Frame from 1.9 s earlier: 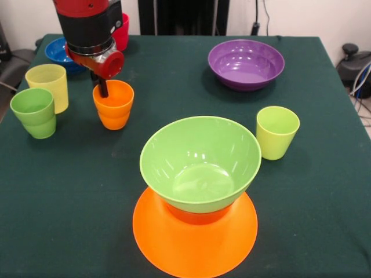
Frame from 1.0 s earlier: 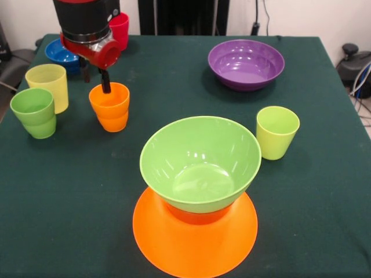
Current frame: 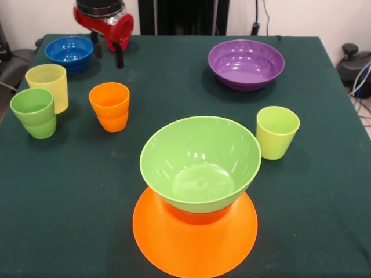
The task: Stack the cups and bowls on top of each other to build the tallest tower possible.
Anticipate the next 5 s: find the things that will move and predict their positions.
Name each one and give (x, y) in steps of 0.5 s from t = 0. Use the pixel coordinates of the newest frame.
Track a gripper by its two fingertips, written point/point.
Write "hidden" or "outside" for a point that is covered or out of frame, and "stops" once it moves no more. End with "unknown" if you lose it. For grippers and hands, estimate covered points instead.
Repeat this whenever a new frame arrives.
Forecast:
purple bowl: (246, 65) (246, 65) (246, 65) (246, 65) (246, 65) (246, 65) (245, 64) (242, 67) (239, 70) stops
gripper: (119, 67)/(104, 59) (149, 53)/(133, 47) (175, 46)/(159, 41) (193, 49)/(178, 45) (213, 48)/(198, 46) (221, 42)/(205, 39) (220, 43)/(205, 40) (226, 45)/(212, 42) (226, 45)/(211, 42) (222, 44)/(207, 41) (222, 45)/(207, 42)

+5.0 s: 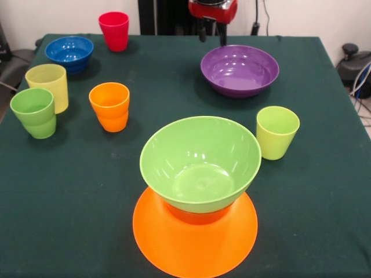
purple bowl: (239, 71) (239, 71) (239, 71) (239, 71) (249, 71) (255, 72) (254, 72) (251, 63) (253, 55) (257, 51) (268, 50)
gripper: (222, 45)/(207, 42) (223, 46)/(208, 42) (227, 48)/(212, 45) (231, 52)/(216, 49) (226, 56)/(225, 56) (225, 59)/(225, 59) (222, 58)/(222, 58) (219, 43)/(219, 43) (219, 34)/(219, 34) (219, 30)/(219, 30) (225, 26)/(225, 26)

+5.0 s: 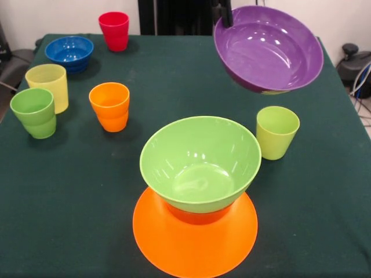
purple bowl: (268, 50) (279, 47) (290, 51) (302, 60) (300, 83) (278, 105) (232, 113) (173, 113) (182, 115) (201, 124) (213, 128)
gripper: (225, 26)/(225, 26) (230, 19)/(230, 19) (231, 19)/(231, 19) (235, 24)/(235, 24) (230, 48)/(230, 48) (204, 73)/(204, 73) (159, 84)/(159, 84) (115, 82)/(115, 82) (120, 85)/(120, 85) (145, 100)/(145, 100) (158, 105)/(158, 105)

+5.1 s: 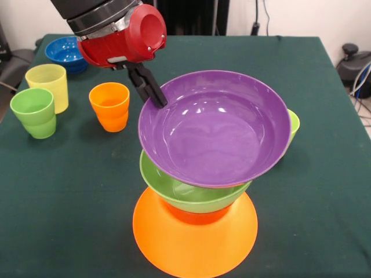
purple bowl: (214, 129) (220, 129) (229, 131) (228, 137) (215, 148) (206, 155) (201, 156) (201, 156) (200, 153) (197, 149) (197, 145)
gripper: (158, 106)/(158, 106) (163, 107)/(163, 107) (171, 110)/(171, 110) (169, 118)/(169, 118) (157, 126)/(157, 126) (149, 129)/(149, 129) (145, 130)/(145, 130) (146, 130)/(146, 130) (142, 127)/(142, 127) (140, 124)/(140, 124) (142, 121)/(142, 121)

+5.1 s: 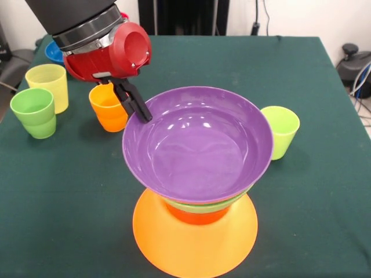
gripper: (144, 120)/(144, 120) (154, 113)/(144, 114) (164, 112)/(142, 114) (165, 112)/(143, 113) (160, 105)/(136, 107) (150, 92)/(125, 95) (133, 89)/(107, 90) (107, 98)/(83, 96) (83, 98)/(62, 93) (84, 93)/(65, 88) (96, 87)/(77, 81)

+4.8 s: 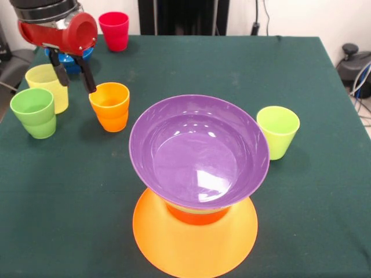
gripper: (88, 91)/(69, 86) (96, 86)/(78, 80) (84, 89)/(67, 83) (75, 88)/(59, 82) (82, 81)/(66, 74) (89, 77)/(74, 71) (90, 87)/(75, 81) (93, 92)/(77, 86) (95, 91)/(80, 86) (97, 90)/(82, 84) (93, 91)/(77, 86)

